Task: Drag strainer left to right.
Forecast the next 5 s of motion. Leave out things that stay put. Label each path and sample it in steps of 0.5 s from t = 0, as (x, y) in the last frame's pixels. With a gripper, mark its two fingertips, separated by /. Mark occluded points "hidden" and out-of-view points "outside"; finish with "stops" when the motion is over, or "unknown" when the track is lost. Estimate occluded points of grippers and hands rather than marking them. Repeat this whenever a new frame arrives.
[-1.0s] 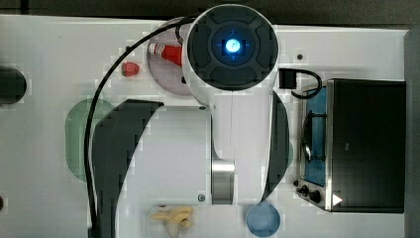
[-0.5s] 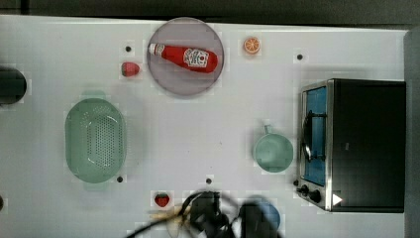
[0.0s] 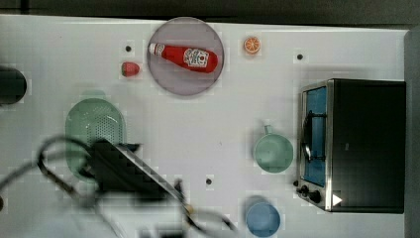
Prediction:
green oval strainer: (95, 141) (95, 141) (95, 141) (95, 141) (96, 141) (106, 140) (133, 142) (168, 141) (192, 140) (212, 142) (230, 144)
gripper: (170, 191)/(129, 155) (113, 172)/(87, 147) (94, 161)/(80, 132) (104, 160)/(100, 132) (120, 163)/(119, 137) (127, 155)/(128, 129) (154, 159)/(156, 133) (185, 156)/(188, 130) (208, 155)/(210, 129) (230, 160)/(232, 134) (244, 160)/(246, 135)

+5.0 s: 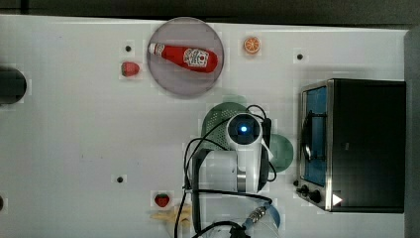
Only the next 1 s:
gripper: (243, 160)/(246, 134) (247, 160)/(242, 133) (251, 143)/(236, 107)

